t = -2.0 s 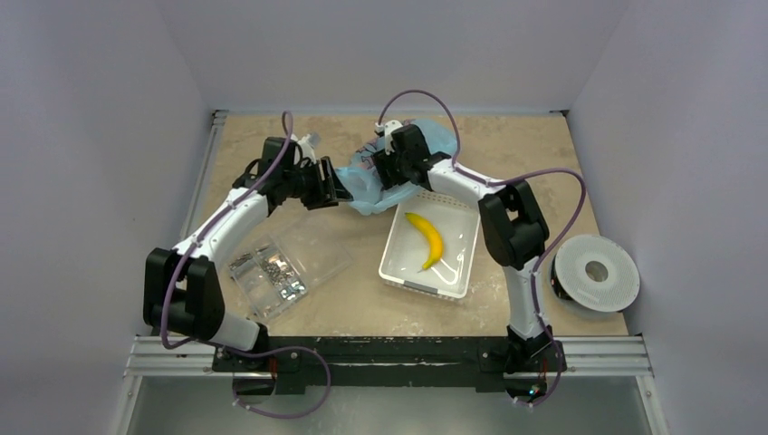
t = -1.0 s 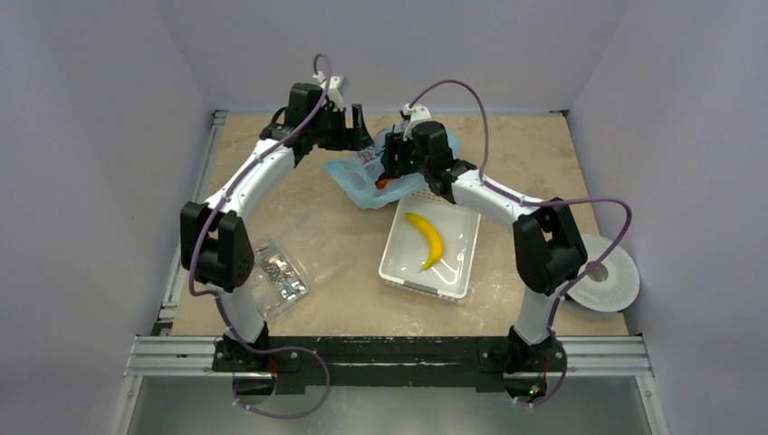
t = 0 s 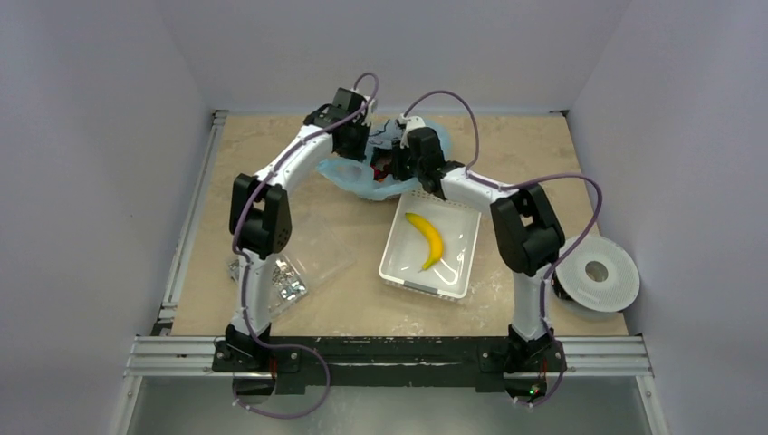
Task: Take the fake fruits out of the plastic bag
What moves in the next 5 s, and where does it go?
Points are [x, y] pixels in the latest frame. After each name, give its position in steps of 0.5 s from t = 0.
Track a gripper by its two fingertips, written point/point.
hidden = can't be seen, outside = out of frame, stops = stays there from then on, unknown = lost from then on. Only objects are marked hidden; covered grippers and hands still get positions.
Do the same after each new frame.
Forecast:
light blue plastic bag: [384, 161] [373, 149] [375, 161] [378, 172] stops
robot's left gripper: [363, 158]/[363, 158] [323, 120]/[323, 120] [322, 162]/[351, 159] [341, 206]/[344, 206] [352, 205]/[352, 205] [350, 201]/[350, 201] [353, 203]/[353, 203] stops
robot's right gripper: [390, 166]/[394, 166] [374, 135]/[378, 134] [377, 154]/[385, 151] [397, 188]/[399, 188] [374, 173]/[379, 170] [363, 182]/[367, 180] [372, 181]/[387, 173] [373, 194]/[392, 182] [370, 192]/[392, 180] [362, 168]/[384, 173] [372, 176]/[386, 185]

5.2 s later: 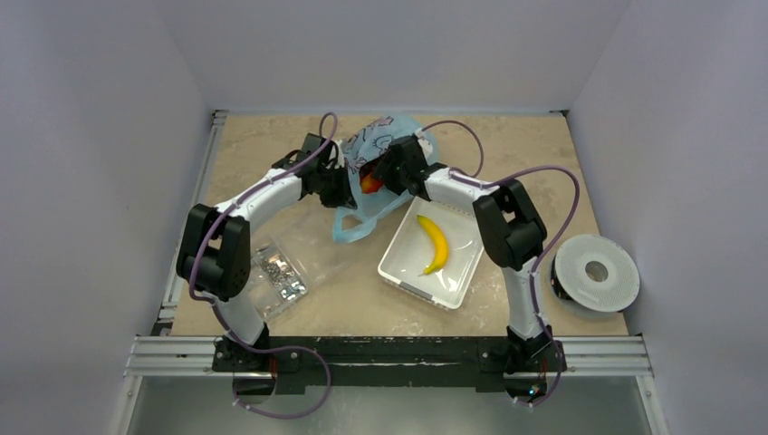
red-orange mango: [373, 183] [373, 183] [373, 183] [374, 181] [374, 179] [374, 176] [390, 181] [421, 210] [413, 232] [405, 254] [404, 256]
robot's right gripper: [372, 175]/[385, 185] [372, 166]/[384, 175] [365, 176]/[376, 185] [364, 170]/[378, 184] [370, 171]/[379, 181] [370, 167]/[382, 173] [376, 170]/[389, 171] [420, 222]/[435, 221] [415, 252]/[430, 250] [409, 236]/[434, 231] [384, 176]/[398, 179]

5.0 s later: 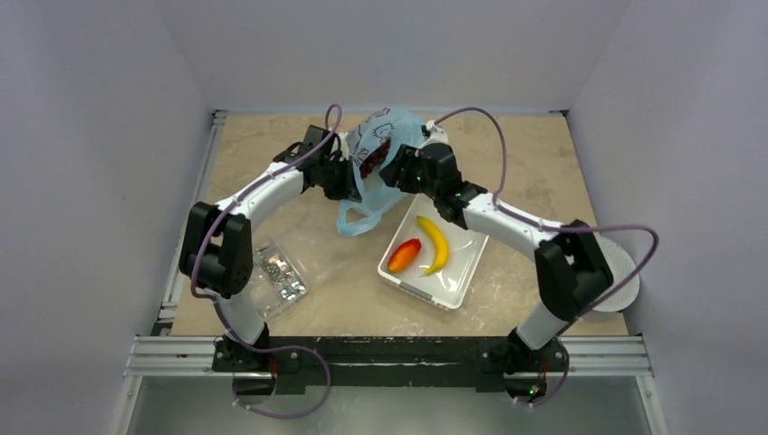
dark red grape bunch: [376, 157] [373, 160] [371, 162] [371, 162] [370, 162] [371, 167] [372, 169] [403, 181] [447, 205] [457, 241] [460, 248]
robot's right gripper: [381, 173]/[392, 175] [368, 166]/[371, 167] [367, 154]/[372, 156] [367, 150]/[375, 154] [370, 150]/[372, 151] [369, 150]/[369, 150] [373, 146]/[374, 146] [404, 141]/[404, 141] [453, 187]/[454, 187] [454, 205]/[468, 206] [417, 198]/[433, 198]

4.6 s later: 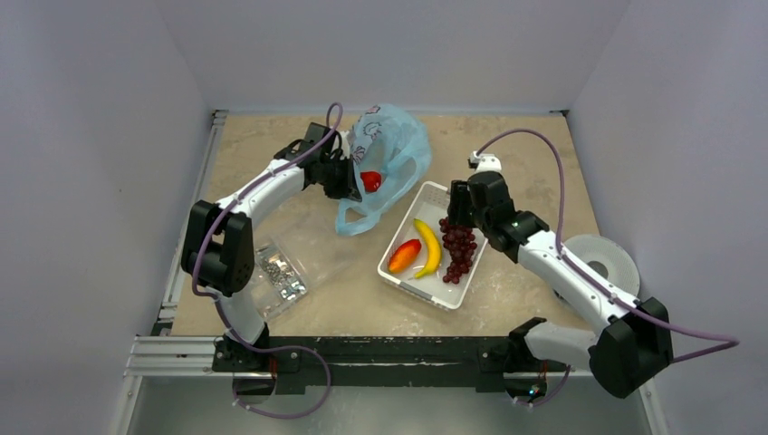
small bright red fruit: [371, 181] [367, 181] [366, 180] [365, 180] [366, 179] [367, 172] [368, 161] [371, 170] [406, 183] [439, 194] [434, 207]
robot's right gripper: [449, 209]/[466, 209] [405, 190]/[419, 190] [363, 168]/[375, 168] [358, 170]/[375, 167] [355, 180]/[375, 174] [356, 181]/[371, 177] [352, 165]/[367, 162] [366, 177]/[380, 173] [399, 200]/[415, 196] [430, 204]/[448, 204] [425, 217]/[442, 216]

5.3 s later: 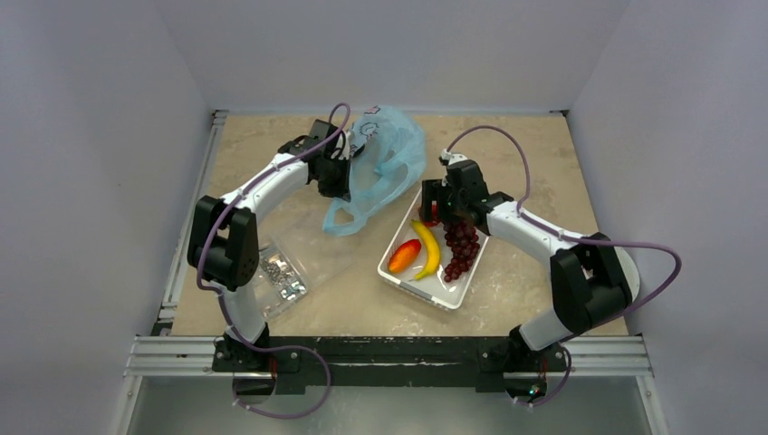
dark purple round fruit: hidden hidden hidden hidden hidden hidden hidden hidden [361, 157] [378, 169] [410, 194]
robot's right gripper: [420, 213]/[443, 212] [414, 197]/[439, 195] [370, 170]/[390, 172] [357, 160]/[371, 169] [346, 147]/[359, 157] [340, 141]/[355, 152] [332, 138]/[347, 148] [340, 145]/[352, 150] [349, 154]/[362, 156] [367, 162]/[381, 160] [415, 194]/[431, 192]

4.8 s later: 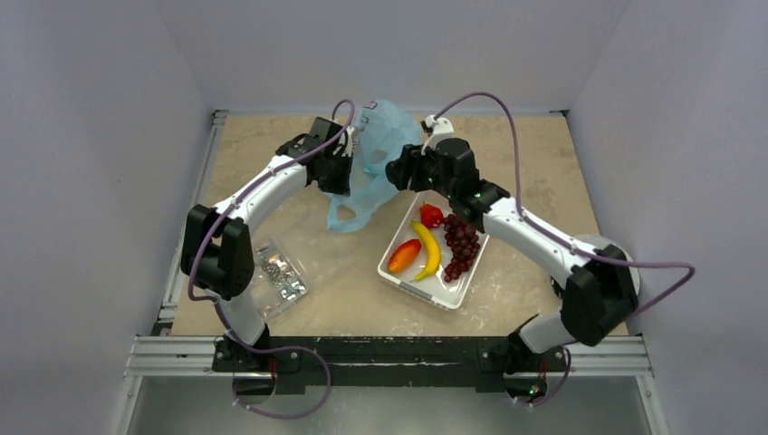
light blue plastic bag: [377, 161] [377, 161] [377, 161] [378, 161] [374, 159] [369, 157] [366, 159] [361, 163] stops
dark purple round fruit: [397, 172] [431, 228] [444, 267] [444, 284] [448, 290] stops
robot's left gripper: [350, 193]/[350, 193] [350, 194]/[350, 194] [352, 194]/[352, 194] [352, 195]/[352, 195] [351, 194]/[351, 194] [358, 171]/[358, 171] [349, 200]/[349, 200] stops
robot's right gripper: [390, 171]/[405, 169] [435, 237]/[452, 236] [434, 272]/[451, 270] [425, 282]/[447, 277] [405, 250]/[431, 244] [371, 182]/[390, 182] [367, 159]/[382, 161] [356, 155]/[371, 154] [358, 149]/[373, 149] [354, 135]/[362, 136] [340, 170]/[351, 171]

